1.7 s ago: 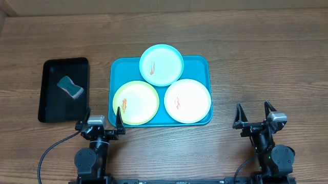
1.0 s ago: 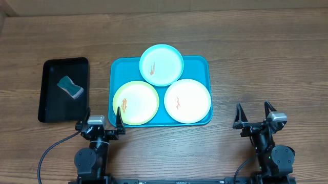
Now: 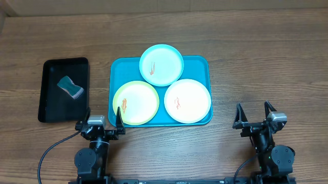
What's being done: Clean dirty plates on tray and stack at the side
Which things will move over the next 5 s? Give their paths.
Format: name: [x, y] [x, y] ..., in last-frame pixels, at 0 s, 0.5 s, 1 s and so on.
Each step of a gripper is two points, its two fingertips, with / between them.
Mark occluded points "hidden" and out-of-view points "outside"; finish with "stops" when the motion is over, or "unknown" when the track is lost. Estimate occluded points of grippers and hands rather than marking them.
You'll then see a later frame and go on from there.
robot's left gripper: [90, 108]/[118, 108] [126, 110]/[135, 113] [112, 103]/[128, 117] [100, 81]/[126, 78] [61, 72]/[85, 59] [53, 96]/[69, 77] [66, 100]/[81, 83] [70, 98]/[82, 85] [72, 99]/[83, 88] [73, 96]/[79, 89] [61, 94]/[77, 78]

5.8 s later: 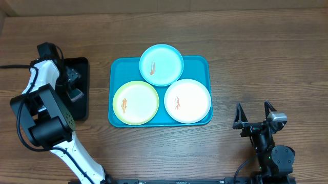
robot's left gripper: [61, 95]/[76, 82] [74, 98]/[79, 94] [69, 106]/[85, 90] [79, 98]/[81, 96] [68, 89]/[76, 81] [60, 92]/[76, 77] [59, 90]/[71, 79] [76, 98]/[81, 92] [67, 97]/[83, 81] [65, 84]/[67, 81] [67, 99]/[78, 89]

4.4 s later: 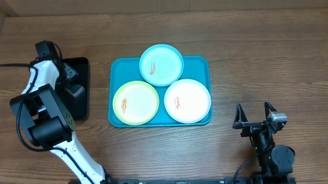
green sponge: [74, 88] [75, 89] [75, 96] [76, 98] [74, 97] [72, 99] [70, 93] [67, 87] [58, 78] [70, 72] [117, 79]
robot's left gripper: [61, 87]/[71, 78] [61, 99]/[78, 84] [72, 102]/[81, 93] [79, 101]/[79, 100] [67, 98]/[80, 86] [67, 94]/[67, 94] [60, 74]/[60, 73] [59, 77]/[60, 77] [65, 89]/[65, 89] [53, 56]/[53, 55] [128, 83]/[128, 83]

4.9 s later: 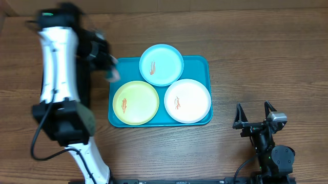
green sponge: [113, 75] [132, 98] [136, 103] stops
robot's left gripper: [118, 71]/[118, 71] [138, 101]/[138, 101] [133, 103]/[146, 101] [116, 81]/[125, 79] [119, 92]/[129, 90] [119, 91]/[129, 89] [119, 90]/[129, 88] [119, 89]/[130, 88] [119, 90]/[130, 88] [120, 89]/[129, 88] [126, 95]/[131, 95]
robot's right gripper: [238, 104]/[265, 102] [238, 104]/[265, 102] [238, 104]/[265, 102] [235, 104]/[261, 100] [232, 116]/[253, 97] [211, 71]/[221, 66] [161, 94]/[172, 93] [157, 96]/[166, 95] [154, 93]/[163, 93] [154, 96]/[161, 96] [157, 98]/[158, 98]

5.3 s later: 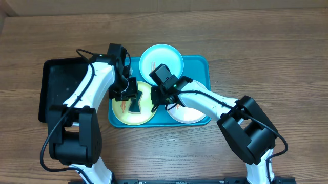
green sponge: [135, 102] [135, 103] [130, 104] [125, 103] [138, 96] [118, 104] [113, 95] [89, 92] [85, 94] stops
yellow plate: [134, 103] [134, 103] [134, 103] [133, 103] [134, 102] [133, 103] [134, 100] [136, 83] [137, 66] [155, 61] [179, 59]
robot's left gripper: [129, 99]/[136, 98] [132, 101]/[139, 100] [129, 103]/[129, 103] [120, 98]/[120, 98] [141, 92]/[141, 92] [112, 102]/[112, 102] [110, 87]/[110, 87] [78, 89]/[78, 89] stops
robot's right gripper: [157, 98]/[158, 98] [157, 98]/[158, 98] [157, 99]/[158, 99] [158, 99]/[158, 99] [158, 99]/[158, 99] [157, 99]/[157, 99] [158, 96]/[158, 96] [158, 71]/[158, 71] [156, 63]/[156, 63] [156, 66]/[156, 66] [200, 62]/[200, 62]

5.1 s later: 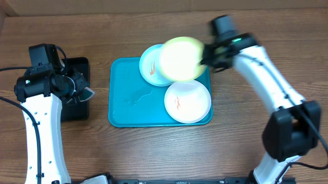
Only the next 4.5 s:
green sponge: [85, 94] [85, 93] [87, 93] [93, 91] [102, 90] [110, 88] [120, 89] [129, 93] [132, 94] [132, 94]
yellow plate: [182, 59] [235, 70] [242, 76] stops
light blue plate: [161, 65] [161, 65] [161, 65] [158, 67] [151, 73] [143, 78] [138, 85] [136, 91] stops
robot's left gripper: [79, 88]/[79, 88] [79, 87]/[79, 87] [80, 87]/[80, 87] [90, 85]/[90, 84] [93, 83]/[93, 83] [97, 82]/[97, 82] [116, 80]/[116, 80] [130, 88]/[130, 88] stops
robot's right gripper: [213, 61]/[213, 61] [262, 83]/[262, 84] [234, 73]/[243, 78] [172, 61]/[193, 63] [177, 65]/[187, 66] [178, 66]/[179, 66] [157, 85]/[157, 85] [154, 85]/[161, 84] [154, 85]/[160, 83] [158, 85]/[158, 85]

